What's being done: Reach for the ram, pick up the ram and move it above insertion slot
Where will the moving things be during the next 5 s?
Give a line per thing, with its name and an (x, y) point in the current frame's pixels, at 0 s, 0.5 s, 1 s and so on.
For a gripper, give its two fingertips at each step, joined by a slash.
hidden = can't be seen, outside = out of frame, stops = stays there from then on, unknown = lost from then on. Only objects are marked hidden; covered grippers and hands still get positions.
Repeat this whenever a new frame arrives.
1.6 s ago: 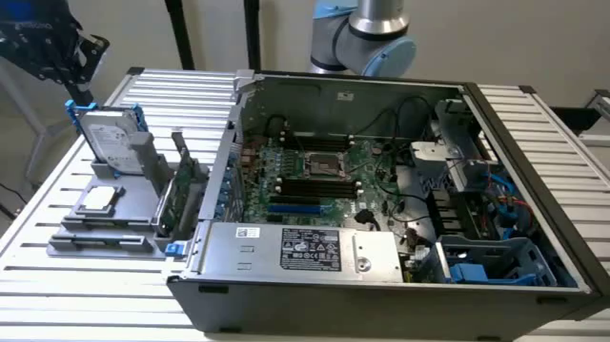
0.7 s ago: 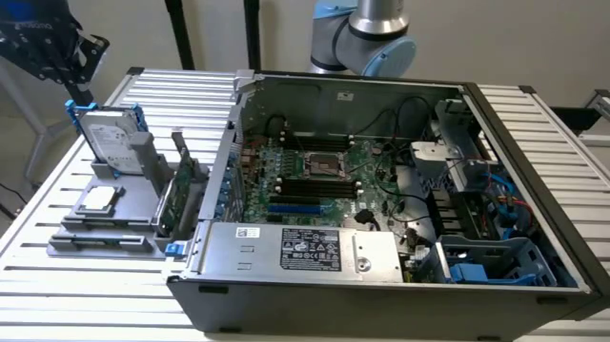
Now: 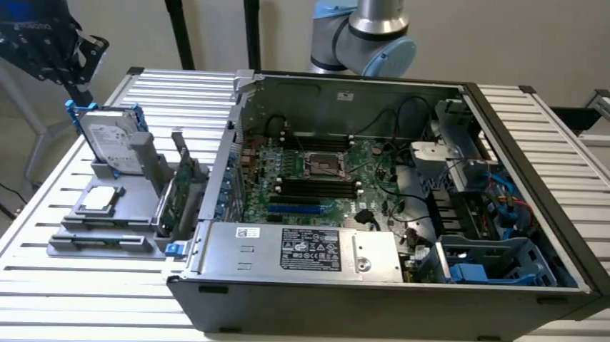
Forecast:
gripper: (89, 100)/(89, 100) (84, 109)/(83, 109) (77, 118)/(77, 118) (70, 130)/(69, 130) (62, 144)/(61, 144) (55, 159)/(55, 159) stops

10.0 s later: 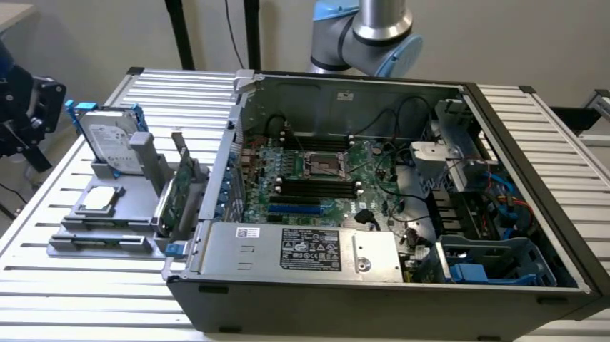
gripper: (48, 167)/(48, 167) (49, 168)/(48, 168) (50, 169)/(49, 169) (51, 171)/(51, 171) (53, 173)/(52, 173) (54, 175)/(54, 175) stops

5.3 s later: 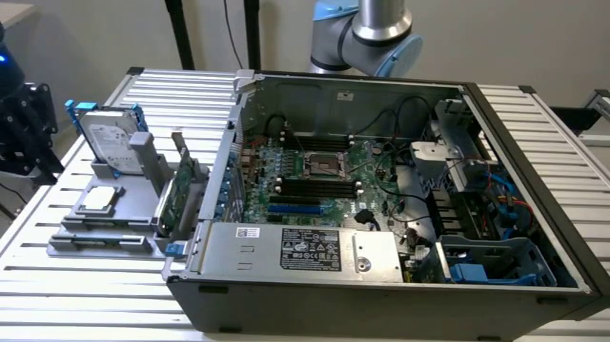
gripper: (60, 173)/(56, 183) (63, 168)/(53, 189) (68, 171)/(56, 196) (75, 176)/(63, 200) (80, 180)/(68, 205) (83, 185)/(71, 209) (86, 189)/(74, 214) (88, 194)/(77, 218) (91, 198)/(80, 223) (93, 202)/(82, 227) (96, 207)/(85, 231)

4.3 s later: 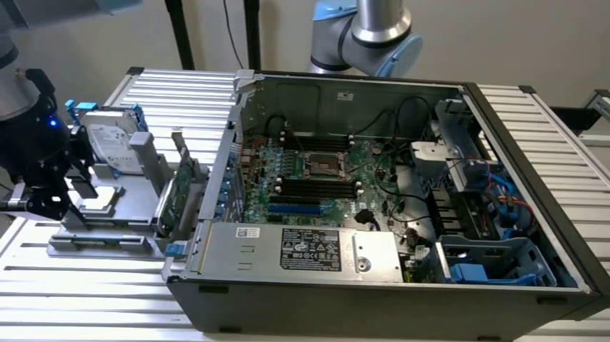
gripper: (92, 201)/(81, 225) (95, 205)/(84, 229) (97, 209)/(86, 233) (99, 213)/(89, 237) (100, 217)/(90, 240) (101, 220)/(91, 244) (103, 225)/(93, 248) (104, 229)/(95, 252) (105, 231)/(97, 255) (105, 233)/(98, 256) (105, 239)/(100, 253)

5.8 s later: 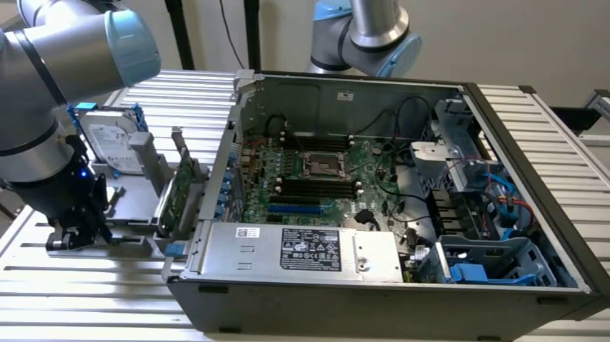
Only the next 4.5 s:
green RAM stick: (99, 242) (99, 241) (99, 241) (99, 241) (98, 240) (97, 237) (94, 232) (90, 225) (87, 219) (85, 211)
gripper: (104, 244)/(102, 248) (103, 245)/(103, 247) (103, 245)/(103, 247) (103, 245)/(103, 247) (103, 245)/(103, 247) (101, 241)/(101, 243) (99, 236)/(98, 238) (95, 229)/(94, 231) (90, 220)/(89, 222) (89, 209)/(89, 211)

